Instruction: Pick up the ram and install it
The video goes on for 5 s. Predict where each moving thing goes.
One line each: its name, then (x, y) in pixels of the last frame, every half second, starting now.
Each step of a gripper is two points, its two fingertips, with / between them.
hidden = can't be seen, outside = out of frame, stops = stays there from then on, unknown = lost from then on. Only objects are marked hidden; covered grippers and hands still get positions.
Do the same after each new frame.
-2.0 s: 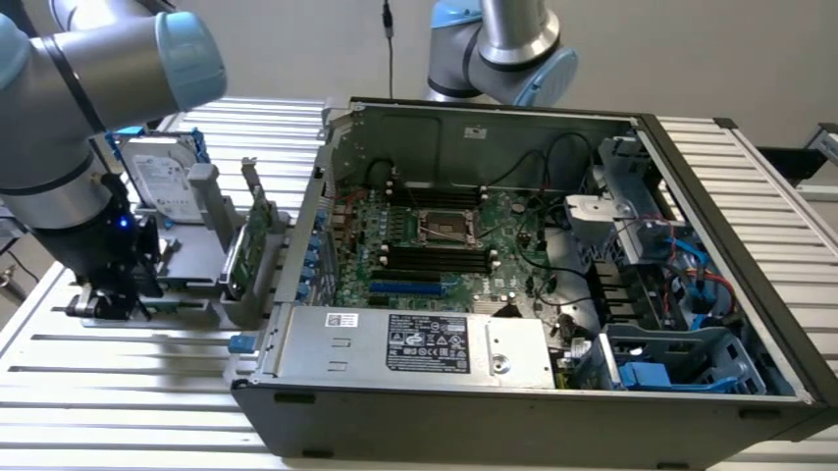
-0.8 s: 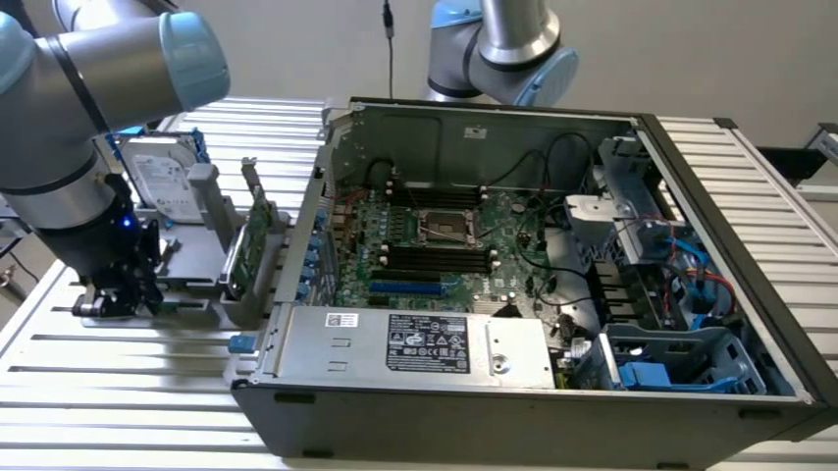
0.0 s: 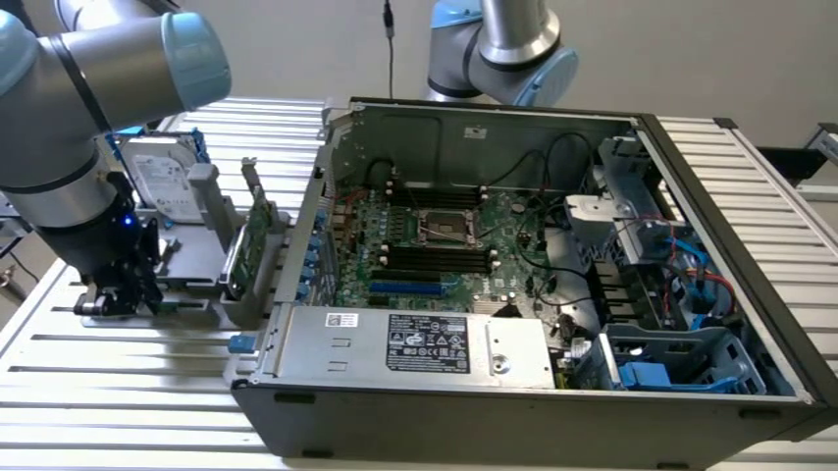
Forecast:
green RAM stick: (147, 307) (147, 307) (147, 307) (147, 307) (147, 307) (147, 307) (146, 306) (145, 304) (141, 299) (136, 291) (130, 279)
gripper: (151, 304)/(145, 316) (148, 308)/(147, 311) (147, 308)/(146, 311) (147, 308)/(146, 311) (147, 308)/(145, 311) (146, 308)/(145, 311) (146, 308)/(145, 310) (145, 306)/(143, 308) (141, 301)/(140, 303) (135, 291)/(133, 293) (127, 278)/(125, 281)

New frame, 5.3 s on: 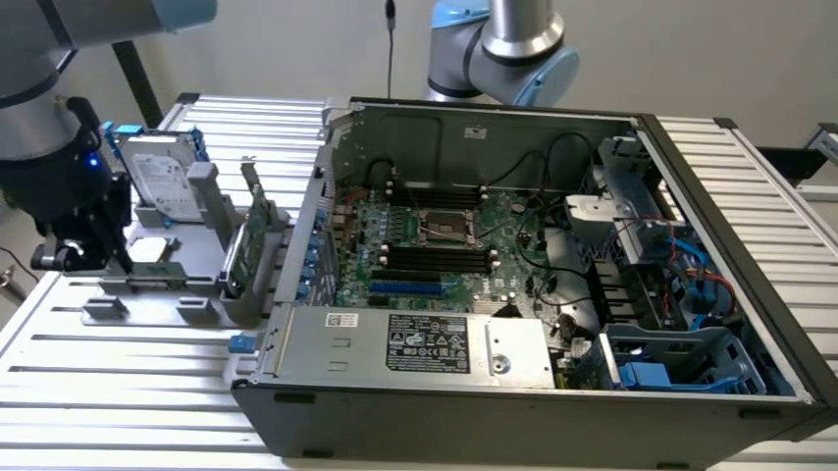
green RAM stick: (126, 271) (119, 255) (116, 240) (118, 226) (131, 211) (146, 200) (162, 190) (188, 187) (213, 184) (238, 182) (264, 182)
gripper: (122, 271)/(120, 274) (116, 257)/(114, 260) (115, 241)/(114, 244) (122, 226)/(120, 228) (134, 211)/(132, 213) (149, 197)/(147, 199) (168, 186)/(166, 189) (191, 181)/(190, 184) (217, 179)/(216, 182) (242, 178)/(241, 181) (268, 177)/(267, 180)

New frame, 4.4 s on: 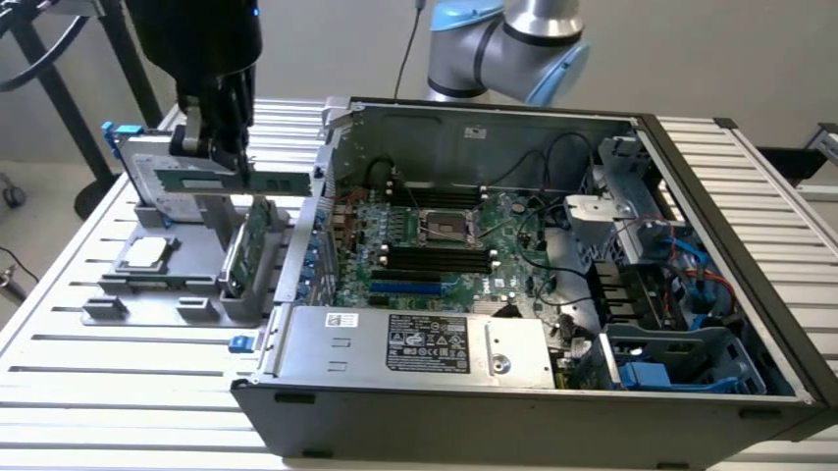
green RAM stick: (233, 182) (259, 182) (284, 182) (310, 182) (335, 182) (361, 183) (387, 186) (408, 187) (427, 186) (432, 183) (437, 181)
gripper: (237, 178)/(236, 181) (263, 178)/(262, 180) (288, 178)/(288, 180) (313, 178)/(313, 181) (338, 178)/(338, 181) (363, 179)/(362, 182) (387, 182)/(387, 184) (411, 186)/(411, 189) (429, 185)/(430, 187) (435, 177)/(435, 179) (438, 173)/(438, 175)

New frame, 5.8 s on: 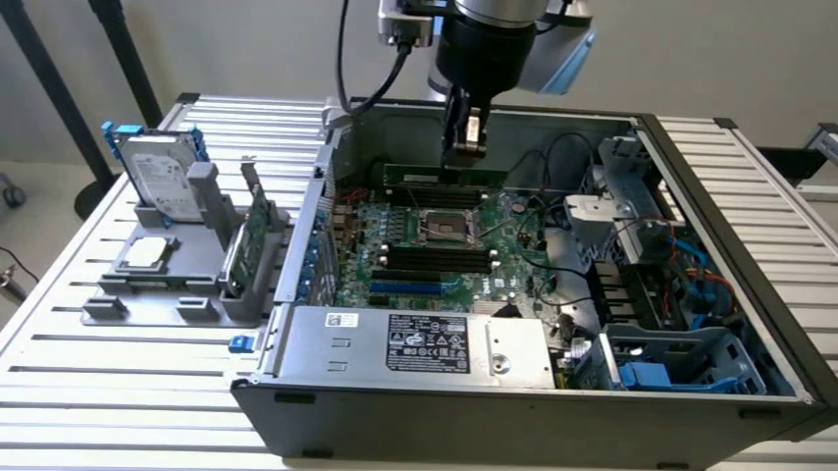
green RAM stick: (445, 177) (449, 179) (451, 179) (453, 180) (454, 181) (454, 181) (454, 182) (454, 183) (453, 189) (452, 195) (451, 202)
gripper: (447, 176)/(447, 178) (452, 180)/(452, 182) (452, 179)/(452, 182) (455, 180)/(455, 182) (456, 182)/(456, 184) (456, 182)/(456, 184) (456, 182)/(456, 184) (456, 182)/(456, 185) (454, 189)/(455, 191) (453, 195)/(453, 197) (452, 202)/(452, 204)

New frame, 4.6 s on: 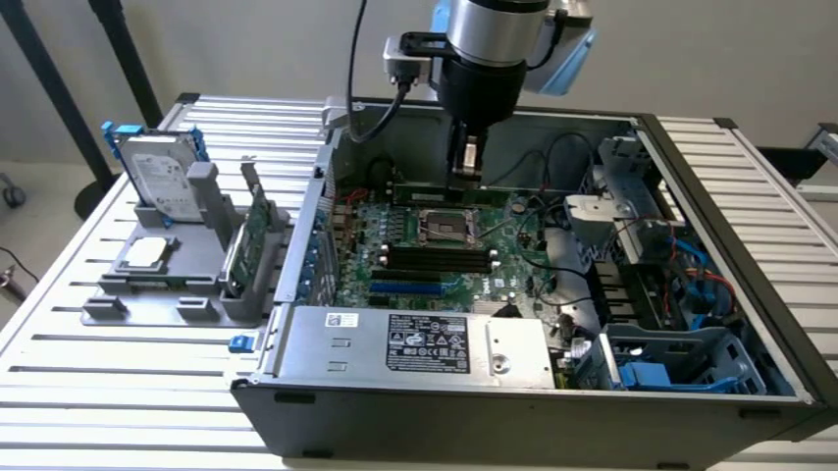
green RAM stick: (452, 196) (451, 204) (450, 212) (449, 221) (448, 229) (447, 237) (445, 243) (443, 247) stops
gripper: (453, 196)/(453, 199) (452, 203)/(452, 205) (451, 211)/(451, 213) (451, 221)/(451, 224) (451, 232)/(451, 234) (450, 238)/(450, 240) (447, 243)/(447, 245) (445, 247)/(445, 249) (444, 251)/(444, 253) stops

